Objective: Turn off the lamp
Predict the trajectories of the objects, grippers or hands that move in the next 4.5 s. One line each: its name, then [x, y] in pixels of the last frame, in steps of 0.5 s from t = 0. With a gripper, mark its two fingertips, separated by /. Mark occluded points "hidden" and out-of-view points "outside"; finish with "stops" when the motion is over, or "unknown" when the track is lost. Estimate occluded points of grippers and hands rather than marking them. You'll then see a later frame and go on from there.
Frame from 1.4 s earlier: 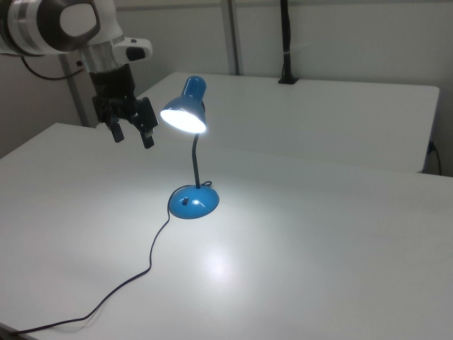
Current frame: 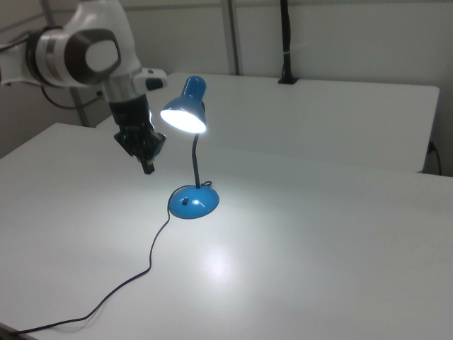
gripper: [152, 173]/[151, 173] [166, 200]/[166, 200] [183, 206]/[182, 206] [188, 204]/[188, 203] [186, 203]/[186, 203] [186, 206]/[186, 205] [178, 213]/[177, 213] [157, 190]/[157, 190] [145, 150]/[143, 150] [155, 142]/[135, 138]

